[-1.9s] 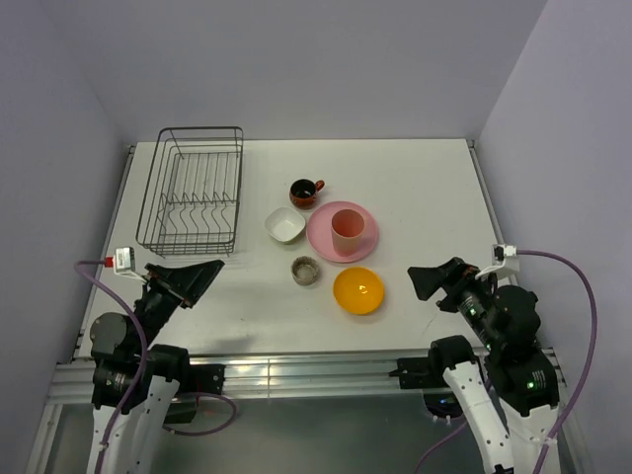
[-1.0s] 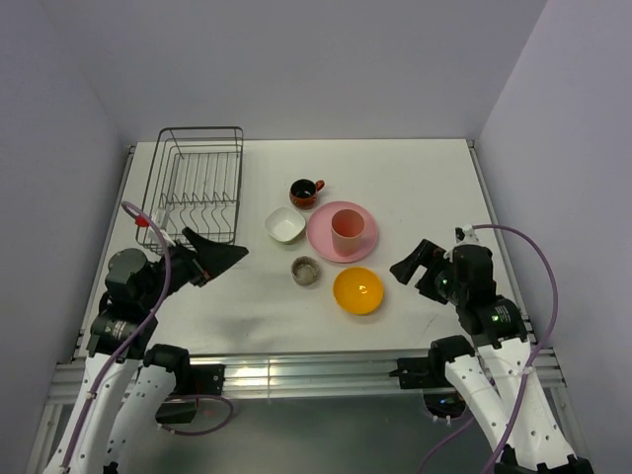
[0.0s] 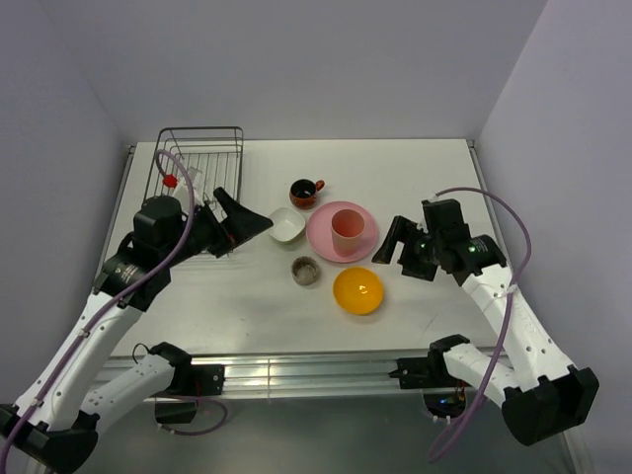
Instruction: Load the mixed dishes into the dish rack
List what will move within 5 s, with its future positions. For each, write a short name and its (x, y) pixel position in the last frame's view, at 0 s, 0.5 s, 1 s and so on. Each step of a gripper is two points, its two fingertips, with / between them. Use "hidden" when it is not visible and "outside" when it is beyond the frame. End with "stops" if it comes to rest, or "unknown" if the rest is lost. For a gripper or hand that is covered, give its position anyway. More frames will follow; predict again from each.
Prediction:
yellow bowl: (358, 290) (358, 290) (358, 290) (358, 290) (358, 290) (352, 284) (339, 271) (326, 258) (318, 245) (315, 241) (313, 241)
robot's left gripper: (250, 235)/(270, 221) (261, 243)/(281, 227) (268, 239)/(287, 224) (266, 239)/(284, 225) (265, 246)/(283, 232) (269, 251)/(288, 236) (285, 252)/(300, 233) (296, 249)/(309, 228) (299, 254)/(313, 232) (302, 254)/(315, 232) (304, 252)/(312, 237)
robot's right gripper: (374, 259)/(402, 271) (372, 280)/(399, 291) (374, 279)/(399, 288) (372, 286)/(392, 293) (375, 292)/(379, 293) (375, 291)/(375, 291) (352, 269)/(352, 269) (339, 261)/(339, 261) (334, 252)/(334, 252) (331, 251)/(331, 251) (328, 251)/(328, 251)

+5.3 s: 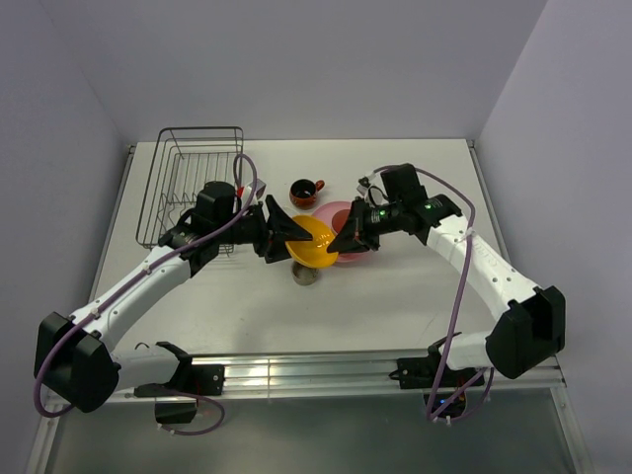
yellow bowl: (312, 241) (310, 240) (310, 238) (308, 236) (306, 235) (303, 234) (299, 235) hidden hidden hidden hidden
robot's left gripper: (303, 252)/(311, 237) (302, 253)/(310, 240) (300, 252)/(310, 240) (297, 253)/(307, 243) (295, 255)/(303, 248) (294, 251)/(301, 246) (284, 255)/(292, 251) (240, 209)/(249, 205) (168, 162)/(178, 160) (163, 144)/(170, 145) (154, 145)/(161, 147)
robot's right gripper: (328, 250)/(328, 250) (327, 247)/(328, 248) (326, 243)/(328, 244) (324, 239)/(328, 240) (321, 236)/(334, 239) (319, 230)/(334, 233) (315, 218)/(336, 223) (332, 203)/(356, 206) (354, 248)/(378, 252) (361, 259)/(386, 264) (364, 269)/(388, 274)

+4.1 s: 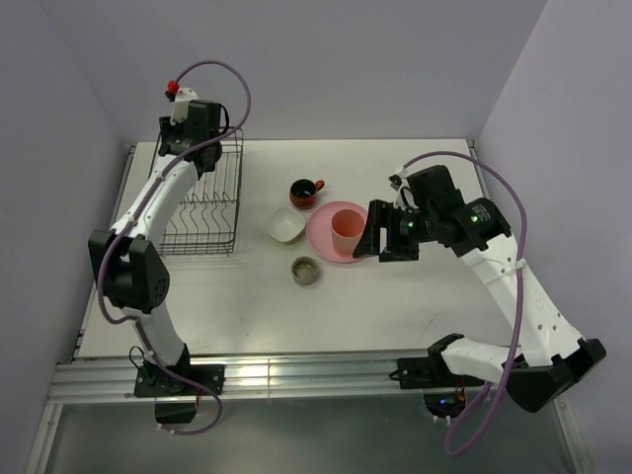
yellow bowl: hidden hidden hidden (176, 164) (179, 166) (183, 168) (186, 169) (188, 170) (191, 171) (198, 173) (208, 177)
robot's left gripper: (163, 152)/(172, 150) (162, 143)/(168, 145) (154, 150)/(161, 152) (155, 158)/(161, 160) (159, 162)/(166, 165) (162, 166)/(169, 168) (164, 163)/(171, 165) (169, 164)/(176, 166) (175, 160)/(192, 166) (183, 165)/(204, 173) (197, 163)/(224, 171)
robot's right gripper: (355, 254)/(379, 258) (361, 263)/(386, 267) (364, 268)/(389, 274) (365, 263)/(389, 270) stops

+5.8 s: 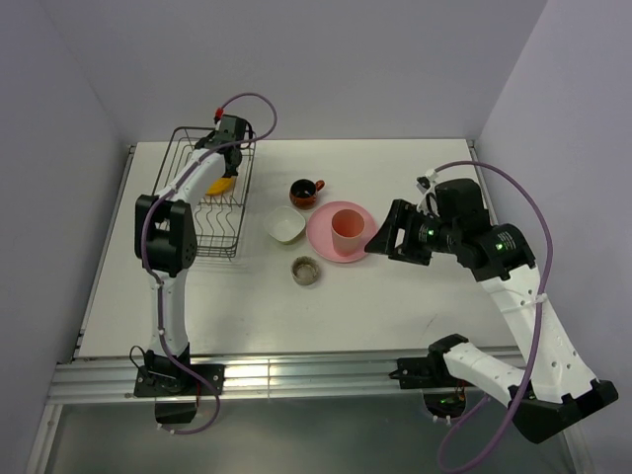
yellow bowl: (216, 179) (213, 179) (215, 181) (209, 179) (203, 175) (199, 171) stops
robot's left gripper: (216, 175)/(216, 175) (211, 168)/(211, 168) (211, 173)/(211, 173) (200, 166)/(200, 166) (193, 161)/(193, 161) (181, 156)/(181, 156) (173, 159)/(187, 157) (168, 144)/(189, 139) (266, 184)/(286, 182) (267, 229)/(287, 225) (274, 237)/(294, 230)
robot's right gripper: (367, 247)/(389, 254) (368, 246)/(390, 253) (367, 245)/(390, 253) (368, 245)/(390, 253) (367, 247)/(389, 256) (368, 249)/(391, 258) (368, 249)/(390, 258) (368, 248)/(390, 257) (369, 247)/(391, 255) (377, 255)/(398, 261) (381, 260)/(403, 266)

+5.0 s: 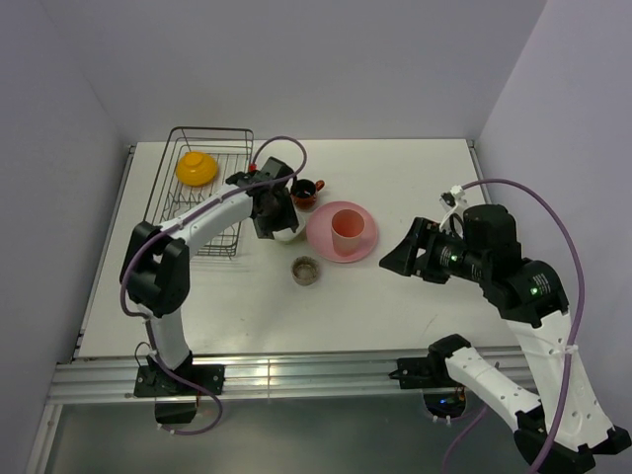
white square bowl: (285, 224) (286, 224) (286, 224) (285, 219) (283, 217) (282, 215) (283, 213) (288, 212) (283, 205) (303, 213) (320, 224)
robot's left gripper: (274, 237)/(293, 230) (275, 238)/(294, 231) (271, 245)/(291, 238) (270, 241)/(288, 234) (268, 237)/(287, 229) (262, 228)/(280, 220) (268, 228)/(278, 224) (272, 223)/(272, 223) (263, 211)/(263, 211) (290, 227)/(290, 227) (308, 237)/(308, 237)
robot's right gripper: (381, 260)/(403, 266) (384, 263)/(407, 269) (385, 263)/(408, 268) (388, 264)/(411, 268) (388, 262)/(411, 267) (389, 262)/(412, 267) (389, 262)/(412, 267) (388, 262)/(411, 267) (373, 251)/(396, 257) (344, 232)/(360, 237) (336, 231)/(351, 238)

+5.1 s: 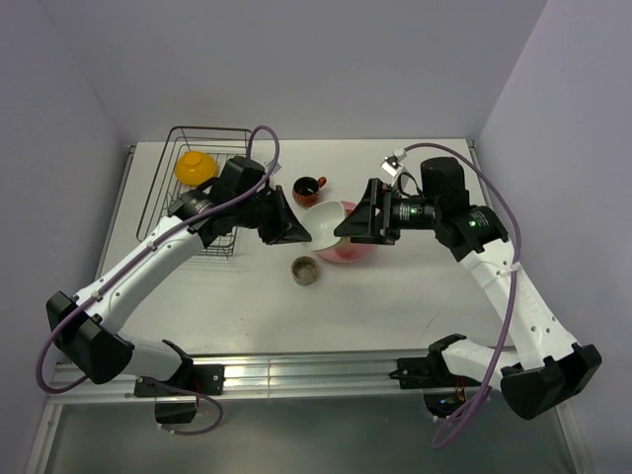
white square bowl: (323, 225) (327, 227) (333, 231) (338, 232) (341, 229) (341, 229) (340, 228) (345, 224) (345, 223) (344, 219) (344, 217)
robot's left gripper: (309, 237)/(309, 237) (313, 238)/(313, 238) (319, 245)/(319, 245) (324, 242)/(324, 242) (325, 238)/(325, 238) (322, 237)/(338, 230) (308, 234)/(326, 226) (312, 246)/(322, 240) (320, 241)/(321, 236) (323, 237)/(322, 232) (331, 238)/(330, 230)
robot's right gripper: (335, 231)/(351, 237) (334, 227)/(349, 235) (335, 226)/(347, 233) (335, 227)/(346, 235) (336, 227)/(345, 234) (335, 226)/(345, 233) (337, 225)/(345, 232) (341, 220)/(346, 230) (341, 220)/(343, 231) (340, 214)/(342, 226) (339, 214)/(339, 226)

